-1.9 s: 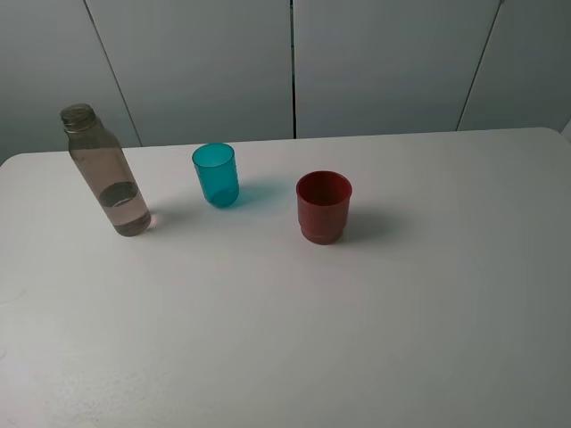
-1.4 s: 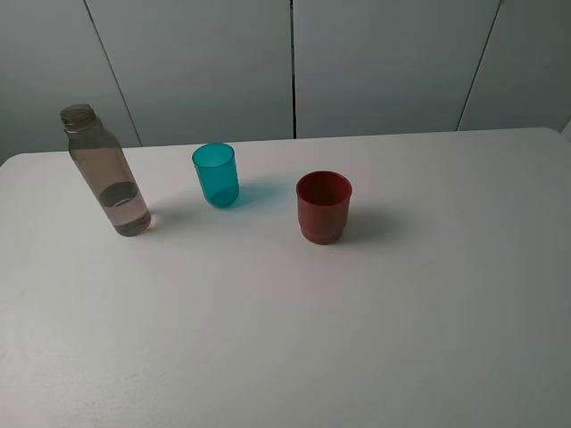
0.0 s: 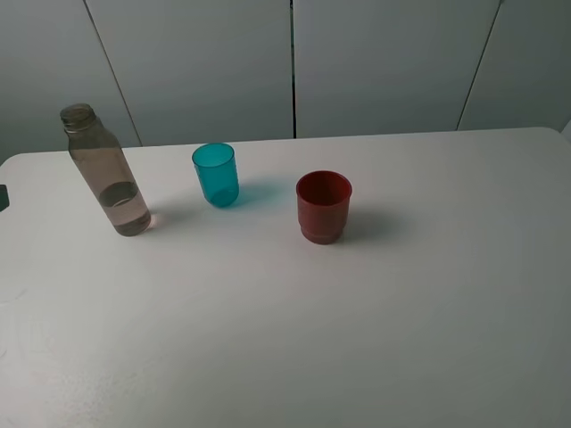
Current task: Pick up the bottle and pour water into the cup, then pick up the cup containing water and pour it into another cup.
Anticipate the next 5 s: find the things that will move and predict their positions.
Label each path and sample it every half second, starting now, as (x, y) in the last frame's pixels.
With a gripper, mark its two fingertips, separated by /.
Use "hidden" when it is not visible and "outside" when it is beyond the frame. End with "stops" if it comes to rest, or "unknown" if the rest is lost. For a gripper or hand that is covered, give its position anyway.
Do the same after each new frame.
black robot gripper: (6, 193)/(0, 189) (37, 191)/(0, 185) (51, 197)/(2, 190) (72, 190)/(9, 184) (82, 190)/(21, 182) (94, 186)/(36, 176) (104, 181)/(49, 169) (109, 173)/(56, 160) (119, 176)/(69, 162) (125, 173)/(79, 158) (130, 168)/(87, 153)

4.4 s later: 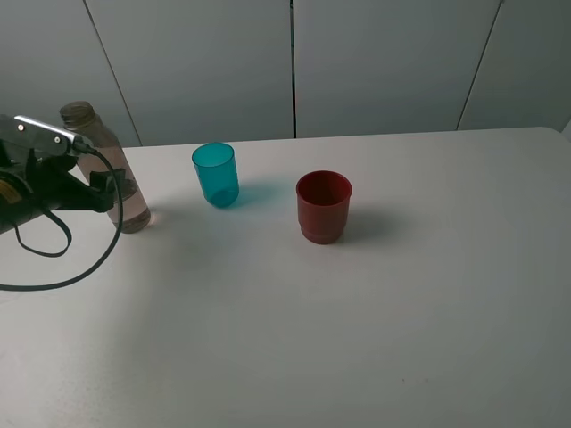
translucent brown bottle: (106, 169) (106, 169) (106, 168) (106, 168) (106, 168) (107, 166) (108, 165) (117, 155) (124, 131) (128, 105) (141, 101)
black robot gripper: (123, 175)/(77, 160) (128, 169)/(85, 154) (134, 164)/(93, 149) (137, 161)/(96, 146) (139, 159)/(98, 145) (139, 158)/(101, 145) (138, 158)/(104, 145) (145, 149)/(115, 136) (153, 128)/(123, 116) (157, 106)/(129, 94) (170, 106)/(142, 93)

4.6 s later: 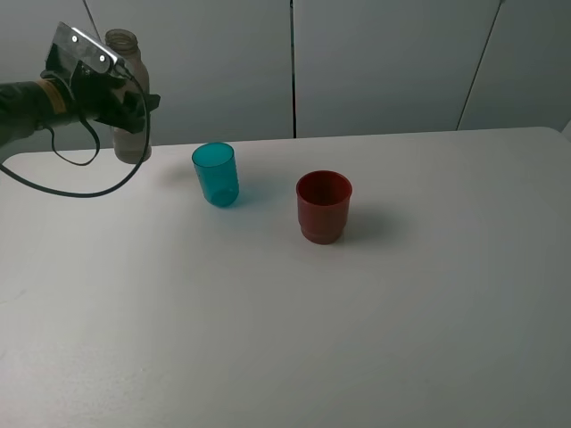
translucent brown bottle: (129, 98) (145, 102) (161, 106) (164, 107) (161, 109) stops
black robot gripper: (159, 100)/(130, 88) (175, 108)/(147, 94) (191, 117)/(164, 100) (194, 120)/(168, 102) (189, 127)/(166, 105) (188, 132)/(165, 105) (181, 134)/(163, 103) (179, 134)/(167, 98) (180, 135)/(174, 95) (179, 134)/(178, 95) (179, 133)/(180, 95)

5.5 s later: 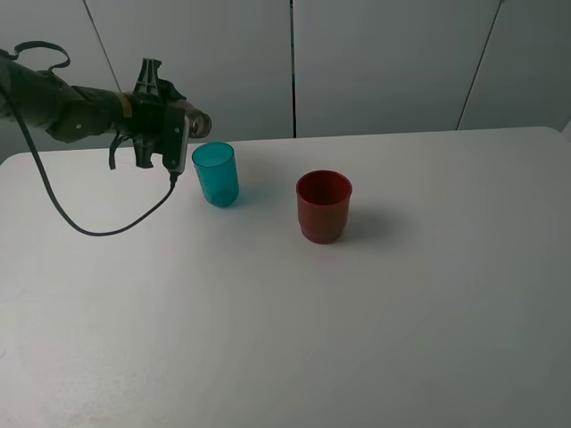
translucent brown bottle: (163, 111) (165, 109) (165, 109) (164, 107) (166, 106) (167, 104) (167, 102) (167, 99) (167, 97) (169, 93) (170, 89)
black robot gripper: (183, 136)/(184, 98) (184, 135)/(187, 97) (184, 135)/(189, 98) (181, 134)/(189, 97) (181, 132)/(191, 96) (181, 130)/(193, 94) (181, 127)/(193, 92) (181, 125)/(194, 91) (181, 122)/(195, 89) (182, 118)/(197, 86) (183, 116)/(199, 84)

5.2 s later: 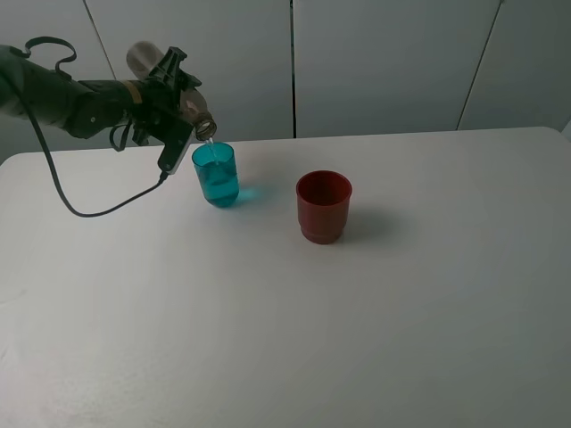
translucent brown bottle: (170, 88) (172, 85) (179, 83) (183, 81) (186, 80) (189, 82) (170, 84) (147, 86) (150, 85) (152, 86) (155, 112)
black robot gripper: (183, 115)/(200, 83) (184, 111)/(202, 79) (188, 109)/(209, 80) (192, 107)/(214, 79) (195, 105)/(217, 77) (198, 108)/(220, 81) (188, 104)/(193, 80) (174, 98)/(158, 78) (179, 90)/(150, 77) (180, 86)/(149, 76) (181, 109)/(152, 99)

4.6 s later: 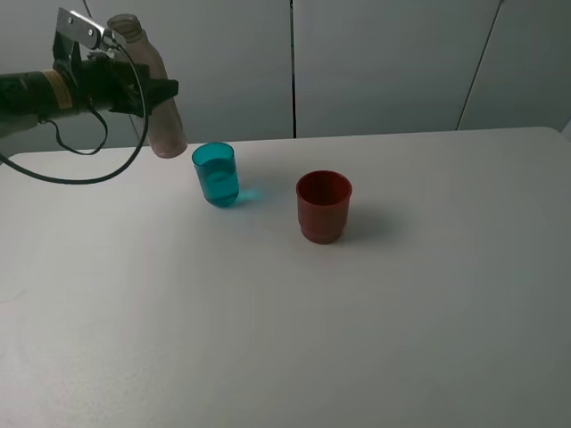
translucent brown bottle: (150, 87) (157, 118) (146, 115) (150, 120) (152, 125) (153, 130) stops
black robot gripper: (178, 86)/(146, 77) (182, 115)/(153, 104) (171, 111)/(143, 102) (174, 117)/(146, 106) (175, 121)/(148, 109) (177, 123)/(142, 109) (178, 129)/(129, 107) (169, 139)/(112, 111) (154, 151)/(93, 118) (142, 169)/(76, 131) (139, 191)/(68, 152)

